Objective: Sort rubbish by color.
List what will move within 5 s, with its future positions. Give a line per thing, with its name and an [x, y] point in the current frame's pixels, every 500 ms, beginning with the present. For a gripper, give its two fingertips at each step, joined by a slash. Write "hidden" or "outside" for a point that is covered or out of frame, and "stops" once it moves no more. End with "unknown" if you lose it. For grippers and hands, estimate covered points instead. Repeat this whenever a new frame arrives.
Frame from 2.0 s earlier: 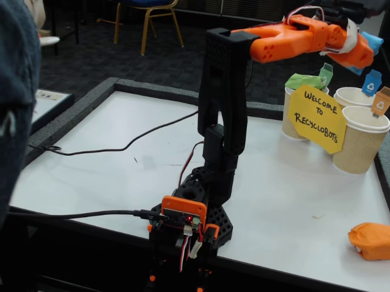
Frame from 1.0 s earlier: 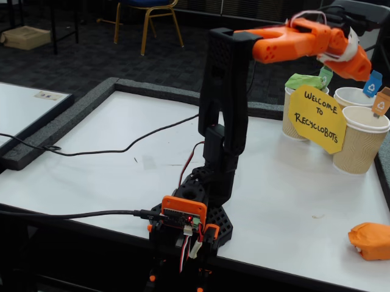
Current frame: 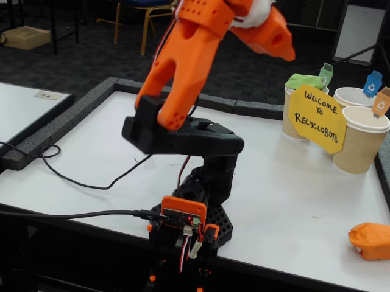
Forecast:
orange crumpled paper: [372, 241] [372, 241] [372, 241] [372, 241] [372, 241] [371, 239] [367, 231] [363, 224] [359, 222] [356, 216] [356, 180]
gripper: [294, 59]/[294, 59] [283, 68]/[283, 68] [308, 63]/[308, 63] [382, 134]/[382, 134] outside outside outside outside [369, 225]/[364, 212] [365, 227]/[363, 223] [368, 190]/[366, 187]

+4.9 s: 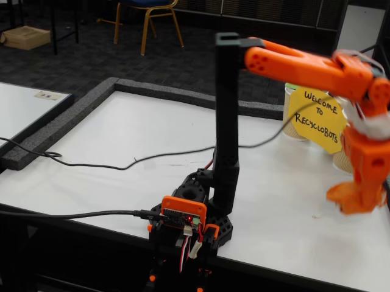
orange crumpled paper: [356, 196] [355, 114] [322, 54] [330, 45] [344, 47] [366, 58] hidden hidden hidden hidden hidden
gripper: [364, 204]/[363, 201] [367, 121]/[365, 118] [335, 56]/[332, 54] [340, 40]/[337, 38] [353, 41]/[349, 39] [378, 64]/[375, 62] outside outside/[389, 64] [387, 87]/[386, 87] [358, 48]/[358, 48] [303, 44]/[303, 44]

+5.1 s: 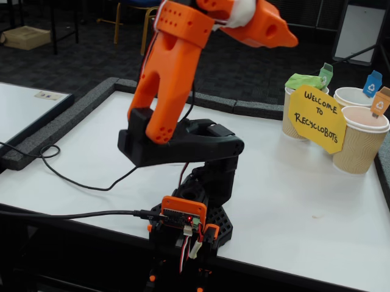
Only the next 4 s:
gripper: [296, 45]/[296, 45] [269, 31]/[269, 31] [242, 33]/[242, 33] [234, 84]/[234, 84] [227, 132]/[227, 132] [221, 144]/[222, 141] [218, 158]/[219, 155] [217, 158]/[217, 158] [217, 158]/[217, 158]

